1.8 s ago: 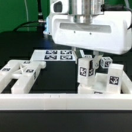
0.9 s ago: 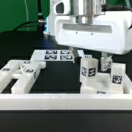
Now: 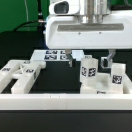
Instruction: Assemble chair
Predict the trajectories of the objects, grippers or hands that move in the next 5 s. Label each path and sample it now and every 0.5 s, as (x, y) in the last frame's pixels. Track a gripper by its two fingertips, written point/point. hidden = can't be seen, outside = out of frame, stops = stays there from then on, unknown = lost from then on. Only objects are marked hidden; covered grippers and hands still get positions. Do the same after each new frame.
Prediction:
gripper: (76, 66)/(103, 66) (75, 67)/(101, 65) (82, 67)/(94, 66) (81, 67)/(93, 67) (84, 66)/(94, 68) (86, 66)/(94, 69) (79, 65)/(101, 70) (75, 67)/(102, 69) (74, 68)/(101, 67) (77, 69)/(97, 67) (80, 68)/(92, 68)

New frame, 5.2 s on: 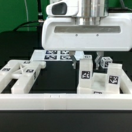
white chair leg: (86, 73) (86, 74) (90, 74) (91, 74) (91, 74) (90, 73) (89, 73) (88, 73) (87, 73) (88, 73) (92, 73)
white chair seat: (99, 86) (101, 86) (104, 85) (104, 85) (104, 85) (104, 85) (103, 85) (102, 85) (101, 85) (103, 85) (106, 84)
white chair leg: (114, 78) (116, 78) (119, 76) (120, 75) (120, 75) (120, 75) (119, 75) (118, 76) (116, 76) (118, 75) (121, 74)
gripper: (80, 68)/(92, 68) (81, 68)/(92, 69) (87, 67)/(95, 70) (82, 66)/(100, 72) (78, 67)/(104, 70) (76, 69)/(103, 68) (78, 69)/(99, 68) (83, 69)/(94, 68) (82, 68)/(93, 69) (86, 68)/(95, 71) (88, 68)/(95, 71)

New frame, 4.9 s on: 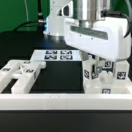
white chair leg: (91, 73) (92, 73) (93, 74) (93, 74) (93, 74) (91, 74) (89, 74) (88, 74) (90, 74) stops
white chair seat: (106, 84) (106, 84) (106, 84) (106, 84) (106, 84) (105, 84) (103, 84) (103, 85) (104, 85) stops
white chair leg: (121, 74) (121, 74) (121, 74) (121, 74) (121, 74) (120, 74) (118, 74) (118, 74) (120, 75) stops
gripper: (88, 68)/(95, 71) (82, 67)/(101, 73) (79, 68)/(104, 71) (77, 70)/(103, 70) (76, 71)/(100, 69) (80, 71)/(95, 69) (82, 70)/(93, 70) (83, 70)/(95, 71) (87, 69)/(96, 72) (90, 69)/(96, 73) (85, 67)/(102, 74)

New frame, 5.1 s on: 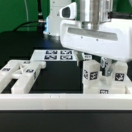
white chair leg: (91, 74) (92, 74) (93, 75) (93, 75) (91, 75) (88, 75) (83, 74) stops
white chair seat: (104, 85) (105, 85) (106, 85) (105, 85) (103, 85) (100, 85) (96, 85) stops
white chair leg: (120, 75) (121, 74) (121, 74) (121, 75) (119, 75) (116, 77) (111, 78) stops
gripper: (84, 68)/(104, 74) (81, 69)/(107, 72) (80, 70)/(107, 71) (78, 72)/(103, 70) (85, 71)/(96, 71) (83, 71)/(95, 72) (79, 69)/(89, 72) (73, 67)/(95, 72) (77, 57)/(101, 61) (77, 57)/(100, 62) (75, 60)/(99, 64)

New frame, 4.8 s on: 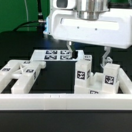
white chair leg: (83, 74) (83, 74) (83, 74) (84, 74) (86, 75) (86, 75) (86, 75) (81, 75) (78, 70) (76, 59) (73, 58)
white chair seat: (96, 85) (96, 85) (96, 85) (98, 86) (99, 86) (99, 86) (99, 86) (94, 86) (91, 82) (90, 72) (88, 67)
white chair leg: (111, 78) (111, 78) (111, 78) (113, 78) (114, 79) (114, 79) (114, 79) (109, 78) (107, 73) (106, 61) (104, 59)
gripper: (77, 58)/(100, 62) (73, 65)/(95, 70) (72, 72)/(95, 77) (75, 72)/(98, 76) (75, 66)/(100, 69) (76, 71)/(100, 73) (75, 75)/(98, 79) (78, 80)/(91, 82) (80, 80)/(89, 81) (78, 62)/(87, 62) (74, 59)/(83, 60)

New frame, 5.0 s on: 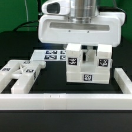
white chair leg: (73, 58) (68, 64) (63, 69) (59, 74) (61, 77) (61, 79) stops
white chair seat: (88, 67) (83, 66) (77, 64) (73, 63) (72, 63) stops
white chair leg: (104, 59) (97, 65) (90, 70) (85, 75) (85, 77) (85, 78) stops
gripper: (74, 59)/(83, 60) (64, 52)/(73, 52) (62, 50)/(71, 49) (58, 52)/(67, 52) (51, 54)/(71, 55) (49, 54)/(71, 55) (43, 58)/(67, 58) (33, 57)/(59, 56) (22, 60)/(49, 60) (11, 59)/(38, 60) (4, 67)/(30, 69)

